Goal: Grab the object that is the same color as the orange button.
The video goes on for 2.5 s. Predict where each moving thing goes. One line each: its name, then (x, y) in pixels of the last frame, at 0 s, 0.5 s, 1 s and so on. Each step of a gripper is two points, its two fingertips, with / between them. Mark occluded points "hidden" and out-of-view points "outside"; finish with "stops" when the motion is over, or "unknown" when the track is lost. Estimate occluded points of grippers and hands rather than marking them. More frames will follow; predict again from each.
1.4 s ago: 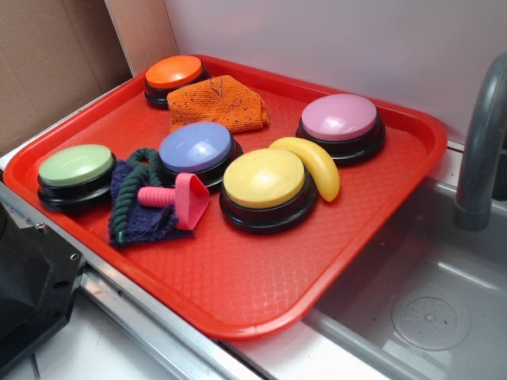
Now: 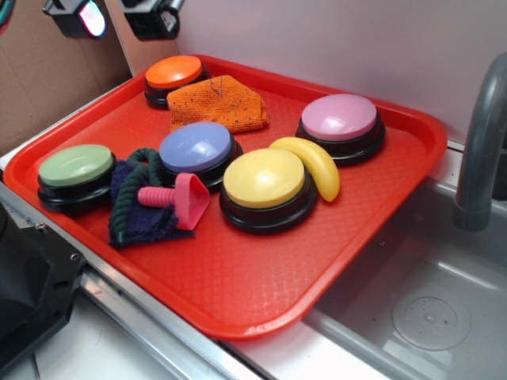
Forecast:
orange cloth: (217, 104) (217, 104) (217, 104) (217, 104) (217, 97) (209, 60)
robot's right gripper: (102, 41)/(160, 40) (122, 62)/(177, 61) (152, 95)/(202, 94) (170, 119)/(215, 118) (183, 114)/(208, 115) (182, 57)/(199, 56)

